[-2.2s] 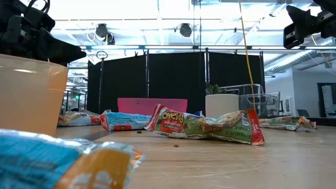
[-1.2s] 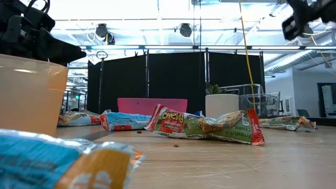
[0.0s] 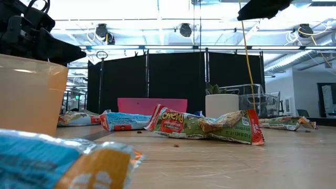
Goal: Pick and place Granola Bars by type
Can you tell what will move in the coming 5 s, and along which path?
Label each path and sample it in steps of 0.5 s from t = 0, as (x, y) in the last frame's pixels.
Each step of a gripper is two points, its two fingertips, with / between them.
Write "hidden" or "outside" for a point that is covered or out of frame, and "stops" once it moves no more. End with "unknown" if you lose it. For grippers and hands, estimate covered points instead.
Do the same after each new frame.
green granola bar: (286, 123) (286, 123) (286, 123) (286, 123) (286, 123) (286, 123) (286, 123) (284, 123) (282, 123) (287, 99) (271, 61)
robot's right gripper: (240, 17)/(240, 21) (233, 31)/(233, 33) (252, 66)/(257, 68) (272, 92)/(281, 97) (281, 101)/(291, 108) (283, 112)/(293, 117) (280, 120)/(290, 123) (276, 125)/(287, 128) (279, 126)/(284, 127) (284, 98)/(284, 99) (270, 61)/(270, 61)

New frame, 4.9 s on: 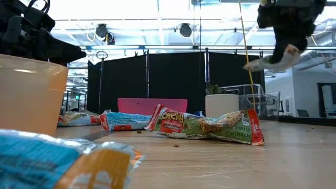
green granola bar: (274, 61) (257, 61) (251, 70) (248, 83) (250, 95) (255, 104) (259, 110) (259, 112) stops
robot's right gripper: (272, 64)/(272, 64) (260, 63)/(260, 63) (251, 71)/(251, 71) (250, 83)/(250, 83) (250, 93)/(250, 93) (256, 104)/(256, 104) (257, 112)/(257, 112) (257, 110)/(257, 108) (242, 87)/(243, 86) (244, 56)/(242, 61) (253, 26)/(244, 36)

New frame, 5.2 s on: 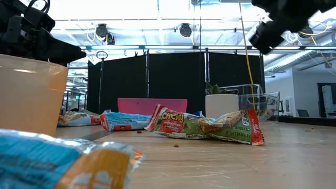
blue and orange granola bar: hidden hidden hidden hidden hidden hidden hidden hidden hidden (265, 42) (247, 52)
robot's right gripper: (268, 39)/(258, 50) (335, 55)/(304, 63) outside outside outside outside outside outside outside (254, 35)/(254, 35) (237, 41)/(237, 41)

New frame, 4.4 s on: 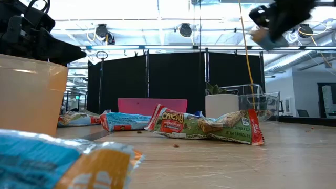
blue and orange granola bar: (268, 40) (251, 50) (234, 60) (237, 77) (245, 98) (247, 105) (248, 110) stops
robot's right gripper: (265, 42)/(265, 42) (237, 35)/(237, 35) (231, 61)/(231, 61) (232, 78)/(232, 78) (239, 96)/(239, 96) (240, 109)/(240, 109) (238, 113)/(238, 113) (238, 113)/(239, 113) (238, 100)/(240, 100) (237, 54)/(238, 55) (235, 18)/(236, 20)

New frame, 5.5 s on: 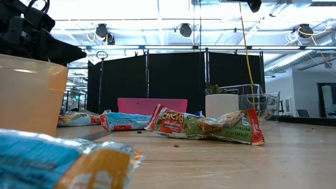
robot's left gripper: (87, 54)/(82, 50) (87, 54)/(83, 51) (87, 57)/(83, 49) (87, 48)/(83, 38) (83, 26)/(83, 17) (87, 29)/(90, 20) (92, 25)/(95, 25) (98, 30)/(96, 35) (103, 61)/(96, 66) (102, 79)/(92, 81) (104, 82)/(92, 83)
robot's right gripper: outside outside outside outside outside outside/(209, 1) outside stops

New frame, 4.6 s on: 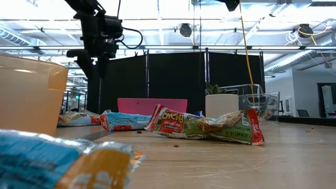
granola bar with orange end: (89, 114) (89, 114) (89, 114) (89, 114) (89, 114) (89, 114) (89, 114) (89, 115) (91, 106) (93, 94) (95, 85)
robot's left gripper: (103, 79)/(92, 81) (103, 85)/(91, 85) (98, 102)/(87, 100) (94, 105)/(84, 104) (93, 115)/(81, 115) (92, 119)/(80, 120) (94, 119)/(81, 121) (92, 120)/(85, 120) (88, 119)/(88, 119) (88, 108)/(88, 108) (100, 82)/(100, 82)
robot's right gripper: outside outside outside outside/(212, 4) outside/(212, 4) outside/(212, 4) outside/(212, 5) outside/(212, 5) outside/(212, 5) outside/(212, 5) outside/(209, 8)

